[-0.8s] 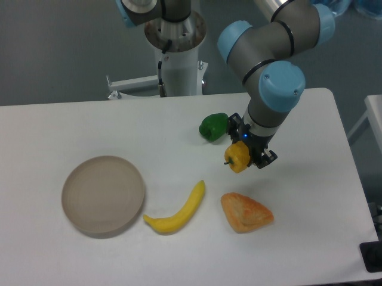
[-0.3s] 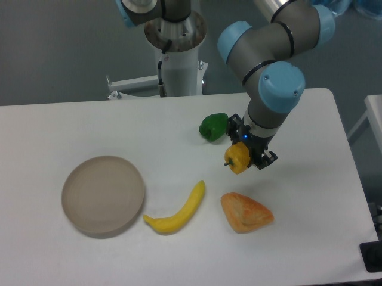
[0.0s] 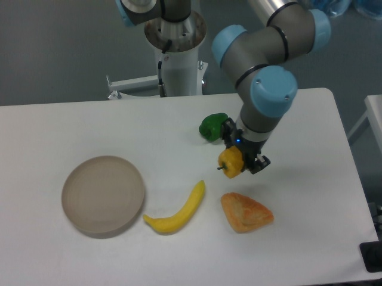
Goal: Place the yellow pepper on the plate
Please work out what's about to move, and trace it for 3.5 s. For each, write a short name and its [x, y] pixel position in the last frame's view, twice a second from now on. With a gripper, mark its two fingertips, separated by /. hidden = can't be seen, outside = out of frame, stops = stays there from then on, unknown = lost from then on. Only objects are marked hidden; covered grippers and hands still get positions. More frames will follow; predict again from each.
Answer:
yellow pepper: [232, 161] [165, 171] [117, 179] [98, 186] [96, 188] stops
gripper: [241, 162]/[239, 159] [167, 171]/[166, 170] [113, 178]/[111, 176] [103, 192]/[92, 178] [110, 193]/[89, 170] [176, 191]/[151, 170] [234, 167]/[214, 140] [244, 164]/[224, 137]

